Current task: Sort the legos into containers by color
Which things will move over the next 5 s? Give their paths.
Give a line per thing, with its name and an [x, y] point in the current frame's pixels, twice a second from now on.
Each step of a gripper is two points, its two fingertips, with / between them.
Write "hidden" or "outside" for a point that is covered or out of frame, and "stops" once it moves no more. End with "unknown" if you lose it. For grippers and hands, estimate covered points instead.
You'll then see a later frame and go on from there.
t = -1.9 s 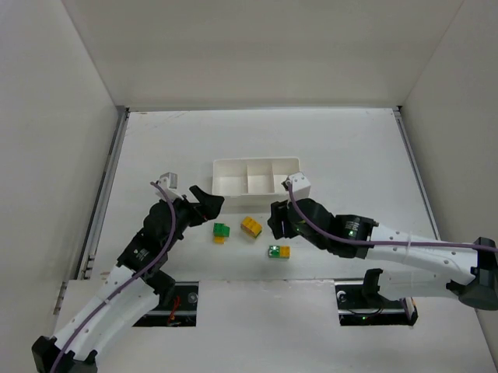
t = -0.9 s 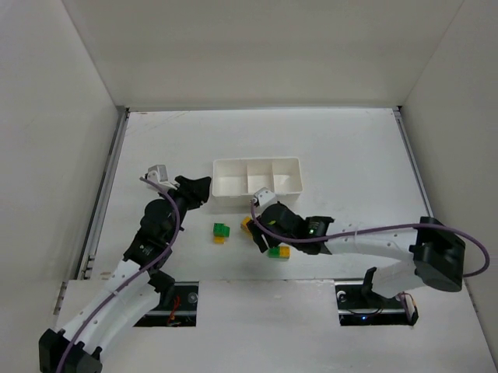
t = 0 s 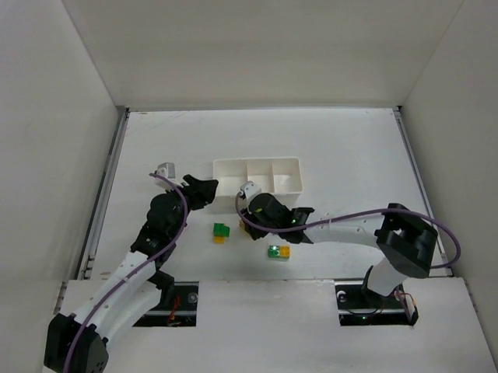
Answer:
rounded yellow lego with orange print: [250, 225] [265, 187] [255, 184] [246, 180] [245, 179] [242, 180] [249, 177] [271, 167] [284, 170] hidden hidden
flat green lego plate: hidden [259, 190] [247, 187] [239, 184] [238, 183] [234, 183] [235, 184] [236, 185] [243, 189] [243, 186] [240, 182]
flat yellow lego plate: hidden [255, 192] [242, 189] [235, 186] [234, 184] [231, 184] [231, 185] [232, 186] [239, 190] [239, 187] [235, 183]
robot's left gripper: [204, 183]/[216, 180] [216, 184]/[230, 183] [221, 180]/[232, 177] [226, 176]/[234, 173] [223, 177]/[231, 173] [229, 179]/[233, 176] [229, 179]/[233, 177] [227, 177]/[231, 175] [237, 186]/[241, 183] [239, 185]/[244, 182] [234, 176]/[236, 173]
robot's right gripper: [247, 228]/[253, 222] [263, 190]/[269, 189] [254, 187]/[256, 188] [246, 182]/[246, 185] [245, 180]/[245, 183] [242, 181]/[241, 184] [248, 180]/[247, 184] [269, 165]/[269, 168] [282, 169]/[289, 171] [274, 171]/[289, 173] [241, 191]/[249, 190]

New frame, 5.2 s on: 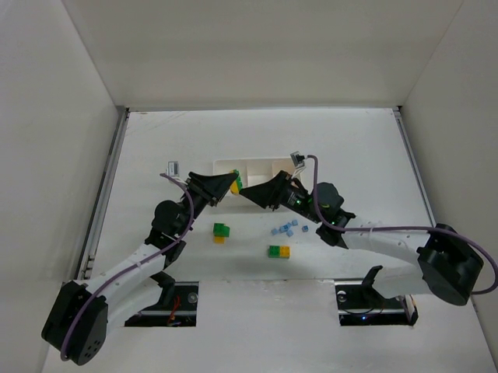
flat green lego plate: [239, 181] [239, 182] [239, 182] [240, 183] [241, 182] [241, 182] [243, 181] [246, 177] [242, 177] [232, 188] [237, 190]
flat yellow lego plate: [234, 183] [235, 183] [235, 184] [236, 184] [237, 184] [237, 183] [237, 184] [231, 184] [218, 180] [214, 178] [232, 179]
robot's left gripper: [234, 176]/[235, 173] [236, 176]/[236, 174] [236, 177]/[236, 174] [235, 177]/[236, 174] [234, 178]/[235, 174] [235, 179]/[235, 176] [235, 182]/[236, 179] [230, 184]/[232, 181] [208, 175]/[209, 173] [207, 177]/[209, 174] [224, 178]/[228, 175]
robot's right gripper: [241, 189]/[245, 189] [240, 188]/[243, 188] [240, 188]/[241, 188] [241, 187]/[242, 188] [243, 187]/[243, 187] [243, 186]/[244, 187] [248, 187]/[249, 188] [252, 182]/[253, 183] [245, 172]/[248, 174] [231, 170]/[240, 173] [270, 162]/[272, 163]

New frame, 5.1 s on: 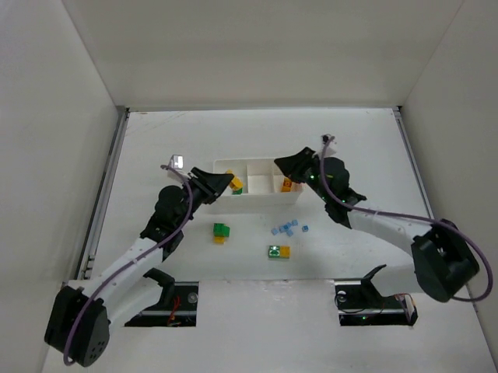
flat yellow lego plate: [234, 180] [255, 174] [277, 176] [286, 175] [286, 173] [289, 175] stops
robot's left gripper: [227, 178]/[232, 174] [253, 170]/[261, 169] [277, 172]/[284, 171] [282, 170]/[289, 170] [282, 169]/[290, 168] [277, 169]/[293, 167] [259, 155]/[279, 154] [218, 169]/[238, 165] [193, 184]/[210, 178] [190, 190]/[207, 184] [180, 195]/[196, 188]
robot's right gripper: [275, 160]/[277, 161] [294, 171]/[300, 173] [301, 170]/[309, 172] [303, 170]/[313, 174] [303, 170]/[313, 174] [303, 170]/[314, 174] [303, 171]/[312, 174] [293, 177]/[302, 179] [282, 181]/[291, 182] [267, 187]/[277, 185] [256, 196]/[266, 193]

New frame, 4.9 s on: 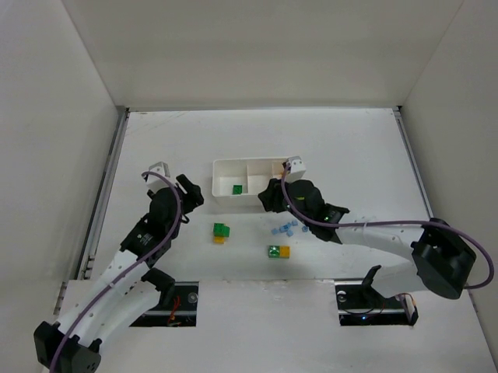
small yellow lego brick: [219, 239] [219, 239] [219, 239] [218, 233] [219, 222] [226, 199] [227, 204] [230, 203] [237, 194] [255, 182] [280, 174]
green lego brick: [222, 232] [222, 232] hidden hidden [226, 218] [233, 199] [234, 203] [238, 201] [251, 192] [273, 186] [297, 185]
green lego brick: [219, 227] hidden hidden hidden [231, 214] [239, 195] [240, 200] [244, 198] [259, 189] [281, 183] [305, 183]
robot's left gripper: [181, 193]/[197, 187] [178, 205]/[190, 199] [179, 211]/[191, 204] [181, 211]/[192, 204] [187, 211]/[198, 204] [212, 203]/[221, 198] [222, 202]/[228, 199] [225, 199]/[230, 198] [223, 199]/[227, 197] [247, 178]/[252, 177] [274, 167]/[280, 166]
robot's right gripper: [259, 194]/[269, 192] [217, 227]/[230, 216] [211, 232]/[225, 220] [217, 231]/[223, 226] [223, 228]/[230, 223] [233, 200]/[240, 199] [233, 205]/[240, 204] [239, 201]/[245, 200] [248, 189]/[254, 188] [280, 179]/[286, 179] [300, 184]/[306, 184]

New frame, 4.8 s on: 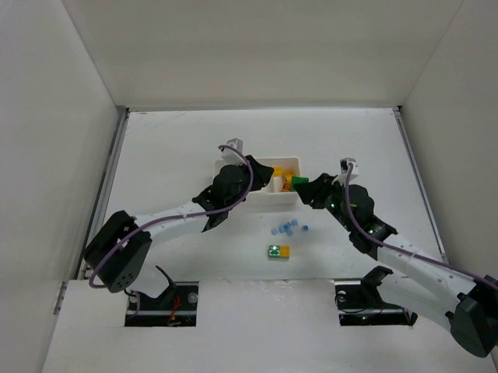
small yellow lego brick: [276, 171] [287, 178] [291, 179] hidden hidden hidden [293, 179] [293, 179] [293, 179] hidden hidden
green lego brick: [296, 184] [298, 186] [285, 186] [259, 178] [248, 173] [243, 169] [241, 168] [238, 170] [236, 172] [222, 170] [209, 172]
green lego brick: [303, 183] [307, 185] [293, 184] [267, 176] [256, 171] [252, 167] [249, 167] [246, 169] [244, 171] [254, 168] [241, 167]
robot's left gripper: [267, 170]/[272, 169] [274, 168]/[287, 166] [258, 178]/[268, 175] [240, 181]/[248, 178] [235, 179]/[240, 173] [237, 178]/[240, 172] [239, 176]/[241, 172] [237, 176]/[239, 172] [236, 180]/[238, 176] [231, 181]/[232, 178] [202, 178]/[204, 174]
robot's right gripper: [295, 184]/[302, 185] [300, 185]/[306, 186] [285, 187]/[291, 188] [260, 176]/[263, 180] [250, 170]/[251, 174] [247, 168]/[247, 172] [242, 170]/[242, 175] [242, 168]/[242, 175] [243, 171]/[245, 175] [245, 172]/[247, 176] [241, 166]/[246, 168]

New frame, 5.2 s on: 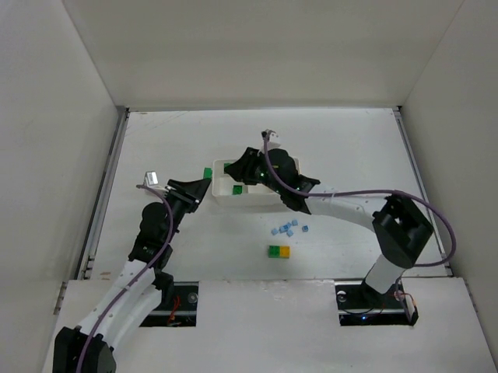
green lego brick: [208, 175] [216, 176] [231, 175] hidden hidden hidden [223, 191] stops
green lego brick: [228, 168] [230, 191] hidden hidden [231, 190] stops
green and yellow lego block: [279, 252] [279, 252] [279, 252] [279, 252] hidden hidden hidden hidden [269, 238] [266, 233] [260, 224]
robot's left gripper: [205, 183]/[208, 179] [212, 183]/[217, 179] [229, 179]/[237, 176] [226, 183]/[237, 181] [224, 179]/[236, 176] [215, 187]/[227, 184] [213, 189]/[225, 186] [222, 203]/[232, 201] [229, 221]/[242, 218] [241, 222]/[253, 218] [246, 221]/[256, 218]
robot's right gripper: [227, 168]/[233, 168] [226, 173]/[238, 174] [263, 196]/[269, 196] [268, 245]/[284, 238] [266, 258]/[283, 244] [271, 255]/[284, 242] [269, 253]/[282, 241] [276, 253]/[288, 244] [277, 252]/[284, 246] [263, 238]/[271, 233] [257, 230]/[265, 226]

